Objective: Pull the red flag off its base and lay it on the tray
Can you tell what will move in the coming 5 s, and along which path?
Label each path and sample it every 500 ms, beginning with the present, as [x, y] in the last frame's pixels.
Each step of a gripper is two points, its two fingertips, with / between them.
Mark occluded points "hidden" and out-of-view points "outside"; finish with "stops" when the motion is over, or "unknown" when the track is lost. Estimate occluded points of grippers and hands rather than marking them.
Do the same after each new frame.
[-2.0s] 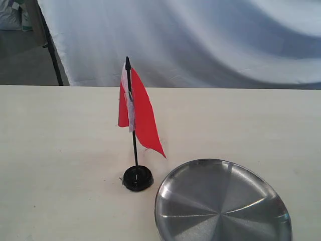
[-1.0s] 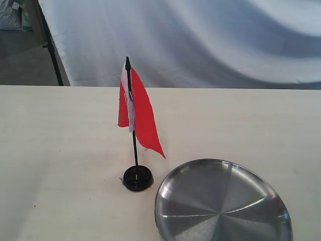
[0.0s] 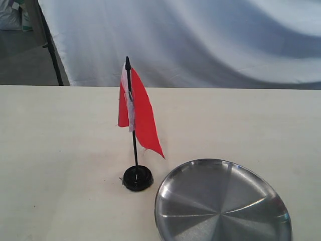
red flag on black pole: [138, 112] [138, 112] [138, 112] [138, 112] [138, 112] [138, 112] [138, 112] [138, 112] [137, 97] [134, 72] [151, 80]
robot's left gripper: outside outside [1, 21]/[1, 21] [10, 37]/[10, 37] [98, 110]/[98, 110] [107, 133]/[125, 149] [124, 141]/[140, 154] [134, 139]/[148, 149] [144, 142]/[146, 143] [148, 118]/[149, 119] [183, 100]/[183, 100]

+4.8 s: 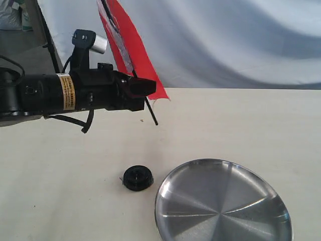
red flag on black pole: [132, 56] [180, 115] [219, 167] [216, 190] [222, 191] stops
robot's left gripper: [157, 87]/[157, 87] [227, 148]/[227, 148] [274, 205]/[275, 205] [274, 237]/[275, 237] [264, 232]/[285, 225] [272, 227]/[288, 230] [244, 172]/[244, 172] [134, 105]/[134, 105] [17, 149]/[17, 149] [9, 208]/[9, 208] [10, 207]/[10, 207]

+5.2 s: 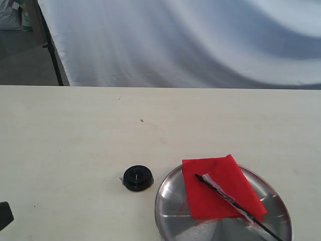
robot's left gripper: [12, 211]/[12, 211] [10, 217]/[10, 217] [6, 224]/[6, 224] outside outside outside outside outside outside stops

